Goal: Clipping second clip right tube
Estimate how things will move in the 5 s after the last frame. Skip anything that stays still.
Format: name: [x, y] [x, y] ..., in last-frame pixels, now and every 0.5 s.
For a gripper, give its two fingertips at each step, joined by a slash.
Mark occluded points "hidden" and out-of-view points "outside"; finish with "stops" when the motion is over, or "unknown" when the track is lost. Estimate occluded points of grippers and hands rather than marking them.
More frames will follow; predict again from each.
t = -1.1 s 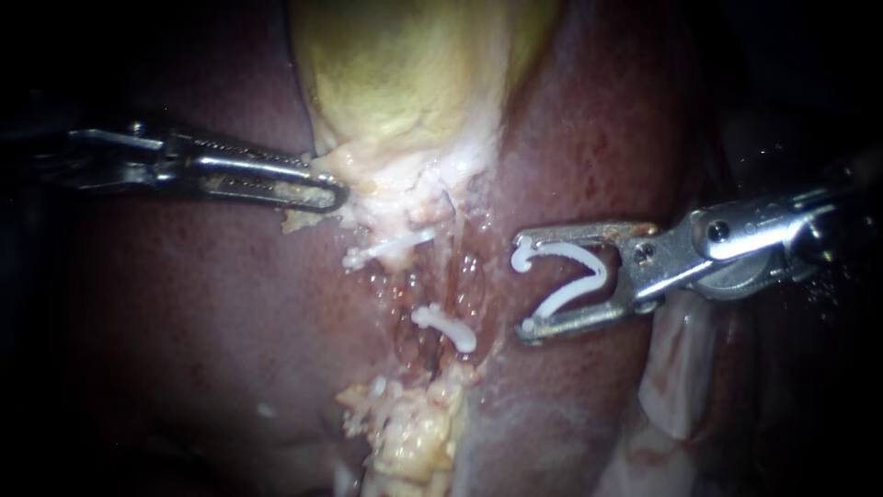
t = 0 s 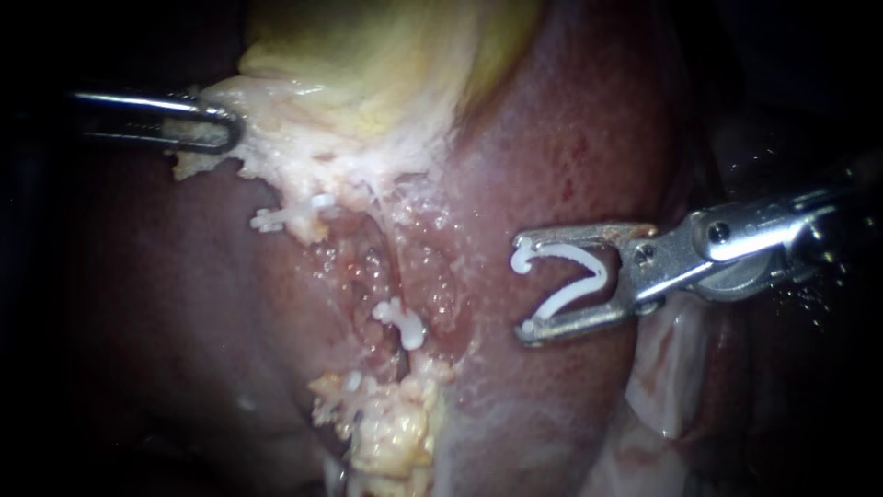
white surgical clip: [560, 280] [538, 290] [483, 306] [470, 297] [466, 297] [437, 298] [415, 296] [402, 294] [398, 293] [398, 298] [404, 313]
right gripper: [515, 239]/[520, 335] [494, 251]/[494, 344] [441, 275]/[437, 356] [435, 268]/[425, 344] [429, 271]/[426, 341] [403, 272]/[388, 345] [380, 273]/[363, 343] [367, 273]/[349, 340] [363, 272]/[349, 336] [362, 278]/[356, 340] [364, 292]/[364, 360]

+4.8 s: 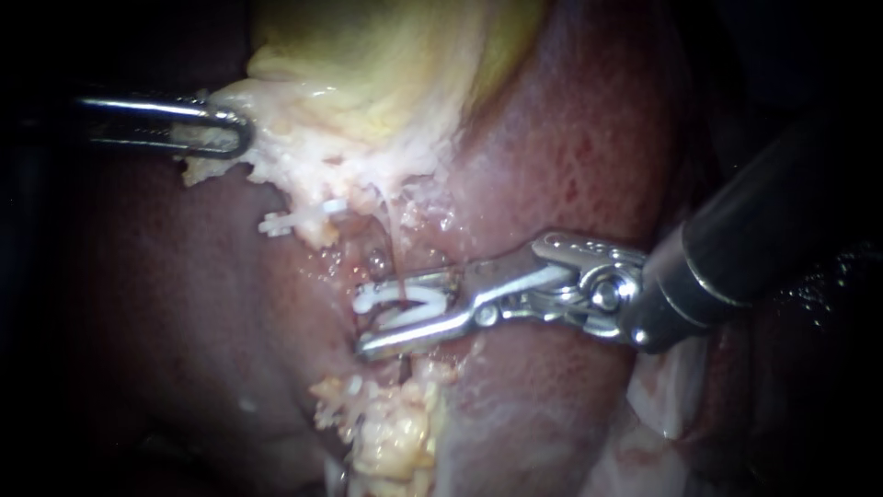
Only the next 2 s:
white surgical clip: [400, 306] [408, 324] [406, 341] [401, 345] [397, 350]
right gripper: [360, 287]/[357, 352] [366, 301]/[369, 372] [362, 319]/[364, 385] [356, 331]/[357, 376] [350, 343]/[350, 368]

